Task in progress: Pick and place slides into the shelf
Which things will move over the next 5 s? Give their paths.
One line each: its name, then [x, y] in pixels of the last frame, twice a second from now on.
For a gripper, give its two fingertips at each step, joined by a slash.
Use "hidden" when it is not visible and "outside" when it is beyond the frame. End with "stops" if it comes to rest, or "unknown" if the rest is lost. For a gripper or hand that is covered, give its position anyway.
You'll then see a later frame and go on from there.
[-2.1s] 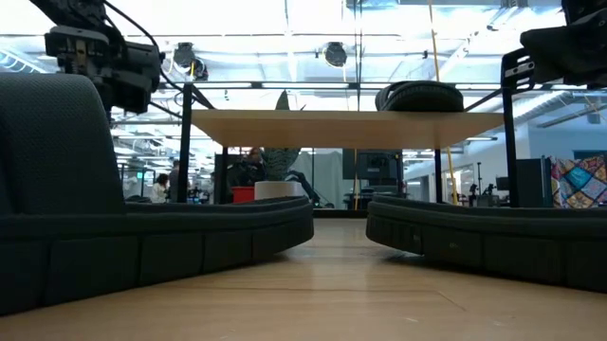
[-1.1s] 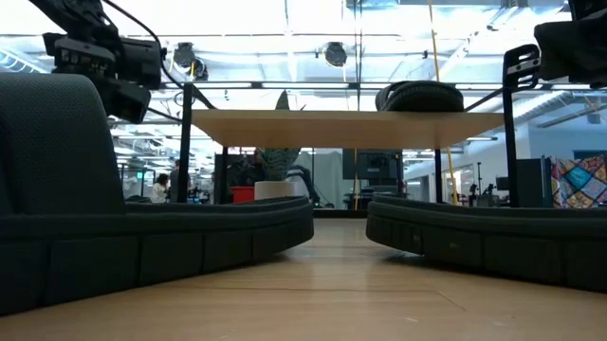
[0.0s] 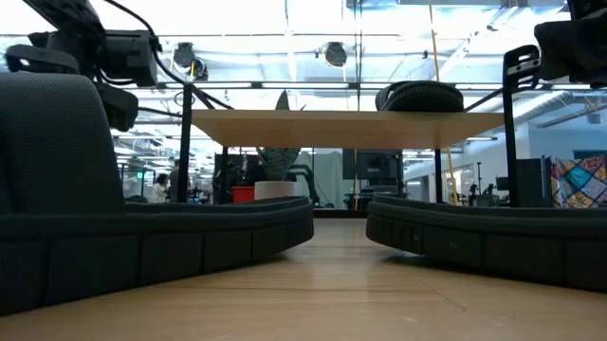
black slide sandal: hidden hidden hidden hidden hidden [108, 98] [183, 24] [281, 12] [295, 42] [301, 69] [301, 80]
robot's left gripper: [43, 190]/[25, 161] [25, 177]/[4, 156] outside outside outside [55, 62]/[55, 61] outside outside [332, 17]/[332, 17] [332, 61]/[332, 60] [329, 71]/[331, 69]
robot's right gripper: [540, 30]/[540, 30] [540, 30]/[540, 30] [540, 28]/[540, 28] [539, 25]/[539, 25] [539, 25]/[539, 25] [539, 24]/[539, 24] [540, 15]/[540, 15] [540, 14]/[540, 14] outside outside outside

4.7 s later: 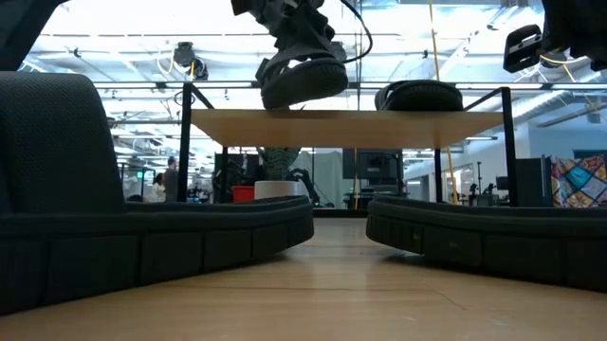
black slide sandal: [303, 80] [300, 80] [298, 80] [296, 80] [296, 80] [296, 80] [299, 81] [299, 81] [301, 80] [311, 79] [322, 78]
robot's left gripper: [330, 67]/[331, 66] [330, 67]/[332, 64] [324, 82]/[338, 60] [343, 50]/[354, 15] outside [297, 42]/[301, 52] [297, 37]/[302, 50] [302, 62]/[303, 77] [302, 73]/[302, 89] [301, 68]/[301, 69] [316, 64]/[316, 65]

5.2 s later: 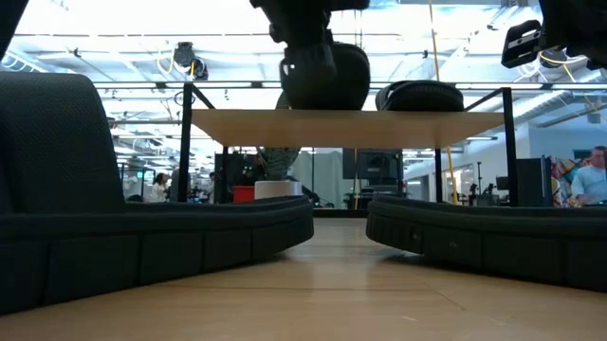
black slide sandal: [326, 78] [332, 80] [336, 84] [337, 89] stops
robot's left gripper: [328, 73]/[328, 73] [331, 76]/[331, 76] [330, 81]/[330, 81] [337, 93]/[338, 97] [338, 73]/[342, 86] [339, 48]/[344, 66] [361, 44]/[363, 47] [358, 92]/[358, 92] [353, 105]/[353, 105] [347, 20]/[347, 20] outside
robot's right gripper: outside outside outside outside outside outside outside outside outside outside [523, 4]/[523, 4]

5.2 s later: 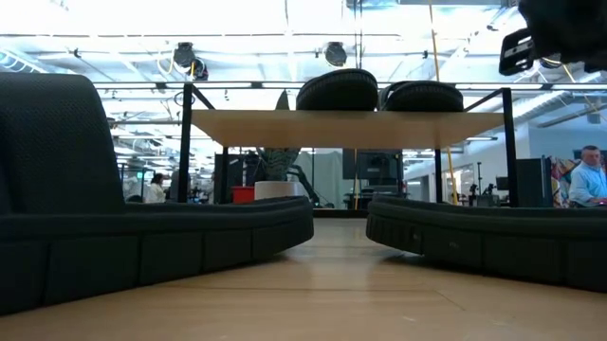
robot's left gripper: outside [180, 45]/[180, 45] [159, 68]/[159, 68] [164, 67]/[164, 67] [167, 62]/[167, 61] [168, 62]/[167, 61] [168, 64]/[167, 62] [168, 64]/[167, 63] [168, 66]/[167, 64] [168, 74]/[167, 73] [168, 75]/[167, 74]
robot's right gripper: [524, 7]/[524, 7] [528, 17]/[528, 17] [518, 32]/[518, 32] outside outside outside outside outside outside outside outside

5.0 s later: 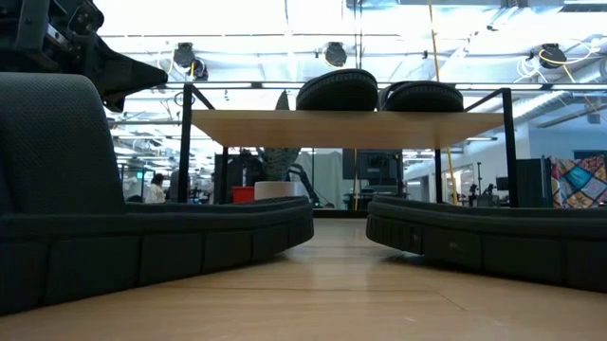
black slide sandal: [541, 235] [527, 232] [513, 228] [504, 219] [512, 188] [519, 156] [514, 147] [491, 170] [469, 194] [457, 208] [459, 208]
robot's left gripper: [168, 75]/[167, 74] [167, 81]/[166, 80] [167, 83]/[166, 82] [167, 83]/[166, 82] [167, 83]/[166, 82] [166, 85]/[166, 84] [166, 85]/[165, 84] [166, 89]/[165, 88] stops
robot's right gripper: outside outside outside outside [580, 46]/[579, 45] [550, 89]/[550, 89] [494, 132]/[494, 132] [465, 149]/[465, 149] [462, 172]/[462, 171] [465, 203]/[467, 189] [472, 204]/[476, 177]

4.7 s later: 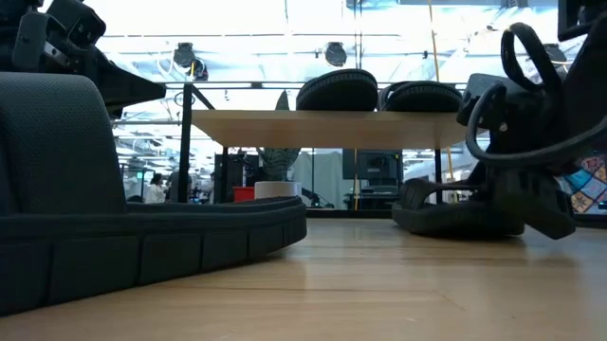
robot's right gripper: [467, 209]/[471, 188] [477, 198]/[479, 171] [509, 154]/[501, 140] [503, 163]/[502, 163] [485, 175]/[485, 175] [478, 201]/[478, 201] [487, 219]/[487, 219] [482, 219]/[482, 219] [492, 210]/[492, 210] [520, 43]/[520, 43] [514, 7]/[514, 7]

